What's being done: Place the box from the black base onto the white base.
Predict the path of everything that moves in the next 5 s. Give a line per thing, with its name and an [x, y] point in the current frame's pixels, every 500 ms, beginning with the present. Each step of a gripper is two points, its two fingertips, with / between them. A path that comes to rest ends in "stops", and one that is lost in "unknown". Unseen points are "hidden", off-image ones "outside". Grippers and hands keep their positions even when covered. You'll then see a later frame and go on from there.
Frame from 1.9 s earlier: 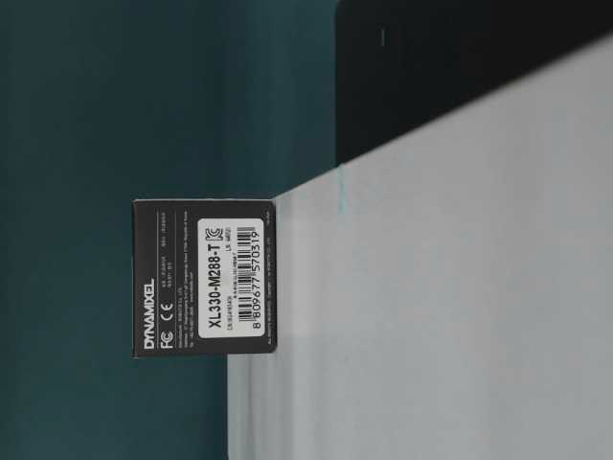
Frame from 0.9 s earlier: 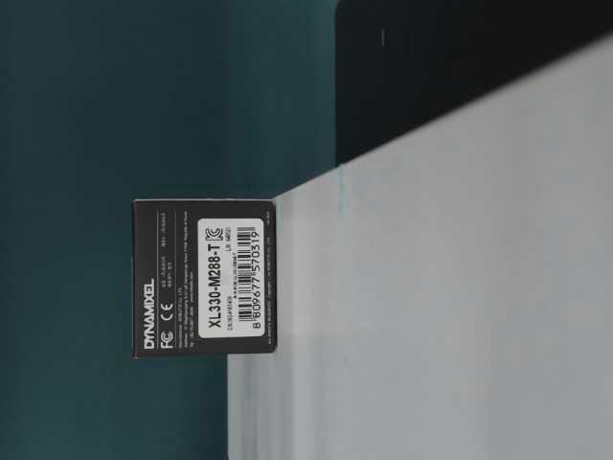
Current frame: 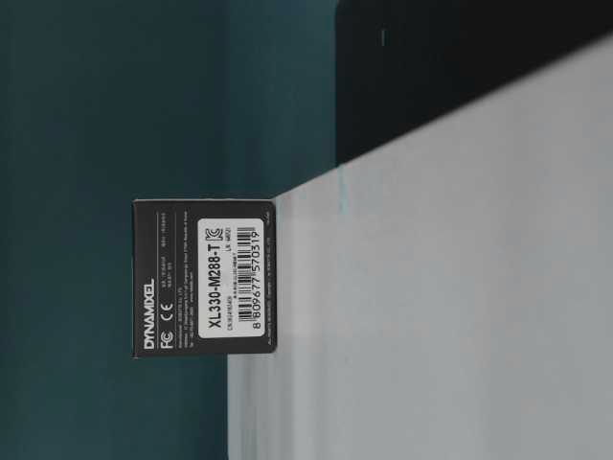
black and white Dynamixel box: hidden hidden hidden hidden [542, 2] [540, 9] [538, 13] [493, 11] [368, 11] [171, 151] [161, 271]
black robot gripper: outside outside outside outside outside outside outside outside outside [155, 213]/[148, 207] [224, 271]/[209, 258]

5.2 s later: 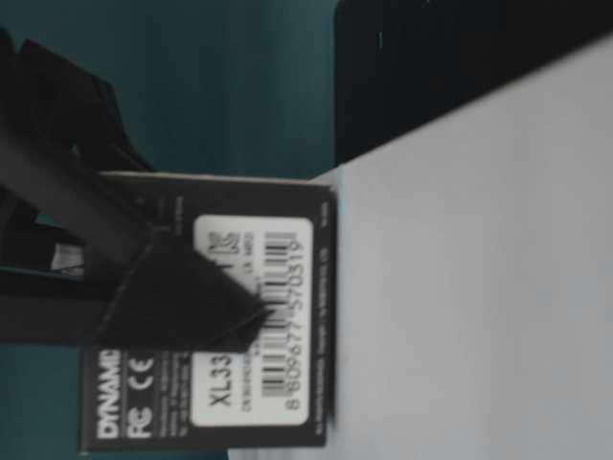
black robot gripper: [271, 310]/[249, 292] [279, 310]/[253, 291] [294, 318]/[250, 289] [257, 213]/[216, 208] [103, 54]/[75, 65] outside outside outside outside outside outside

